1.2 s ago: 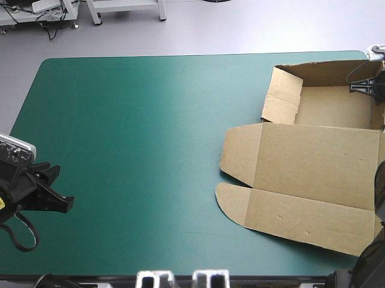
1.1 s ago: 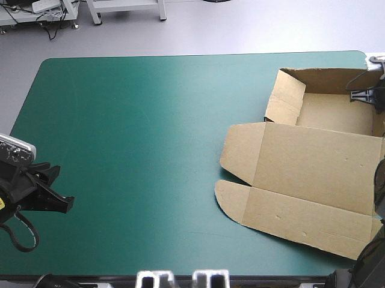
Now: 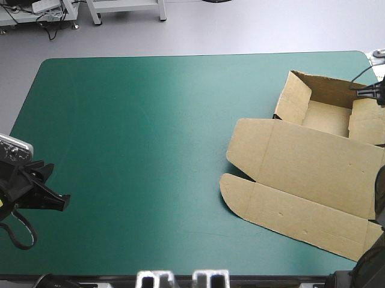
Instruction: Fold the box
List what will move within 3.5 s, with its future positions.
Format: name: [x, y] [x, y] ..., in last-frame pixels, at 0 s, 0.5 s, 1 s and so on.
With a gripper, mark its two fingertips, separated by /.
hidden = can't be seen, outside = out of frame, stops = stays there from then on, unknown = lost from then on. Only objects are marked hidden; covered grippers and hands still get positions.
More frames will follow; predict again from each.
left gripper: [53, 166]/[69, 197] [51, 165]/[70, 199] [80, 199]/[90, 236] [89, 217]/[97, 257] [90, 226]/[98, 268] stops
right gripper: [357, 94]/[358, 90] [338, 83]/[340, 78] [324, 151]/[342, 139] [312, 203]/[334, 184] [304, 240]/[324, 215] [303, 242]/[323, 217] [302, 244]/[322, 219] [301, 245]/[321, 220]

